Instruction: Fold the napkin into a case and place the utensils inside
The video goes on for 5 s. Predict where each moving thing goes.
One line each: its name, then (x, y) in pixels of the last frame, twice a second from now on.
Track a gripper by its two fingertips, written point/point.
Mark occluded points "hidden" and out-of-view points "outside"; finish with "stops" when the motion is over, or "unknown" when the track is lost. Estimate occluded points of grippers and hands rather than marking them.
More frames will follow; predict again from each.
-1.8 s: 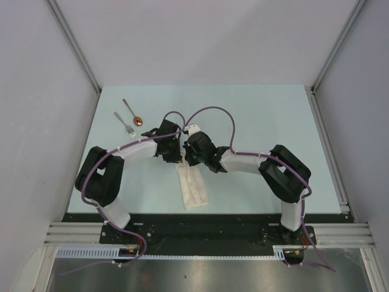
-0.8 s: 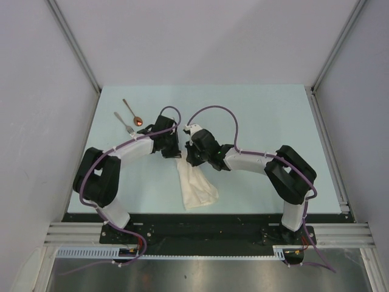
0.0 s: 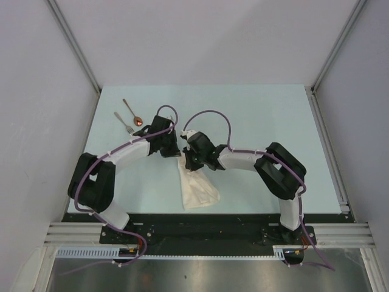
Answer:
white cloth napkin: (196, 184) (194, 183) (192, 182) (190, 181) (186, 181) (184, 181) (183, 181) (181, 181) (179, 181) stops
robot's left gripper: (180, 154)/(180, 154) (179, 157)/(179, 157) (180, 156)/(180, 156) (177, 156)/(177, 156) (174, 156)/(174, 156) (170, 157)/(170, 157) (169, 158)/(169, 158) (166, 159)/(166, 159) (161, 161)/(161, 161) stops
robot's right gripper: (187, 167)/(187, 167) (184, 165)/(184, 165) (183, 161)/(183, 161) (178, 164)/(178, 164) (174, 161)/(174, 161) (171, 163)/(173, 164) (172, 164)/(172, 164) (167, 163)/(167, 163) (161, 165)/(162, 165) (164, 164)/(168, 165) (168, 160)/(168, 160)

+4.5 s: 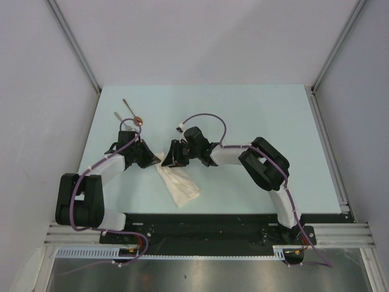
robot's right gripper: (163, 165)/(167, 166) (169, 159)/(169, 159) (166, 163)/(166, 163) (163, 168)/(163, 168) (159, 169)/(159, 169) (164, 168)/(164, 168) (163, 162)/(163, 162) (157, 166)/(157, 166) (164, 166)/(164, 166) (164, 167)/(164, 167) (158, 168)/(158, 168)

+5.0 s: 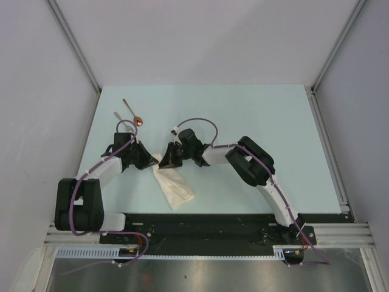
white cloth napkin: (173, 183) (171, 183) (170, 183) (175, 183) (185, 183) stops
robot's left gripper: (158, 161)/(158, 161) (155, 162)/(158, 160) (145, 162)/(145, 162) (155, 169)/(155, 169) (168, 171)/(168, 171) (161, 159)/(164, 158) (163, 165)/(167, 163) (166, 160)/(169, 159) (166, 162)/(167, 162) stops
robot's right gripper: (158, 168)/(158, 168) (157, 166)/(157, 166) (157, 165)/(157, 165) (158, 165)/(158, 165) (173, 168)/(173, 168) stops

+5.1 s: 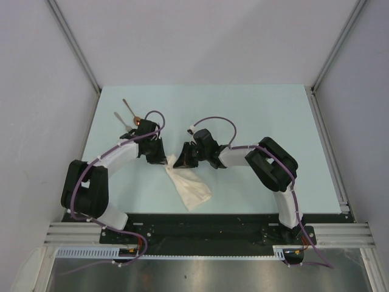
robot's right gripper: (174, 167)/(174, 167) (174, 166)/(174, 166) (170, 164)/(170, 164) (165, 166)/(165, 166) (170, 164)/(170, 164) (170, 166)/(170, 166) (166, 169)/(166, 169) (168, 168)/(168, 168) (172, 167)/(172, 167) (164, 170)/(164, 170) (174, 163)/(178, 164)

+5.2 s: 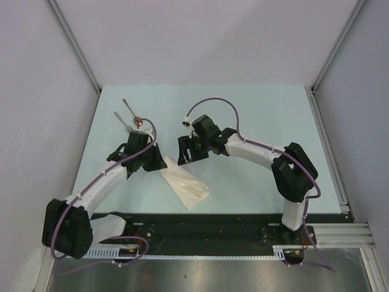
robot's left gripper: (166, 166)/(166, 166) (177, 190)/(177, 190) (175, 191)/(175, 191) (173, 194)/(173, 194) (173, 196)/(173, 196) (174, 195)/(174, 195) (175, 194)/(175, 194) (176, 195)/(176, 195) (176, 193)/(176, 193) (177, 199)/(177, 199) (176, 202)/(176, 202)
robot's right gripper: (179, 165)/(190, 161) (192, 194)/(203, 182) (195, 195)/(203, 186) (193, 199)/(201, 191) (194, 196)/(202, 187) (195, 194)/(199, 190) (194, 194)/(194, 194) (187, 200)/(187, 200) (191, 195)/(192, 195) (187, 196)/(198, 189) (184, 195)/(194, 186)

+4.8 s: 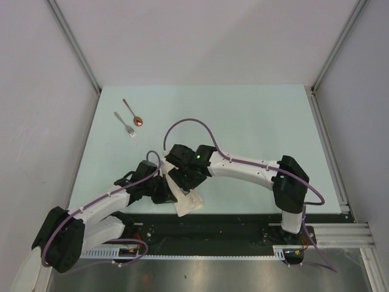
robot's left gripper: (177, 200)/(177, 200) (176, 202)/(176, 202) (176, 202)/(176, 202) (177, 203)/(177, 203) (178, 202)/(178, 202) (173, 205)/(173, 204) (169, 175)/(169, 175) (172, 178)/(172, 178) (170, 176)/(170, 176) (169, 176)/(169, 176) (166, 169)/(166, 169)
robot's right gripper: (185, 193)/(195, 185) (185, 196)/(196, 186) (188, 200)/(195, 193) (191, 198)/(191, 198) (182, 203)/(182, 203) (182, 207)/(183, 206) (178, 208)/(182, 207) (175, 208)/(184, 205) (176, 192)/(181, 191) (172, 201)/(173, 201) (171, 191)/(174, 190)

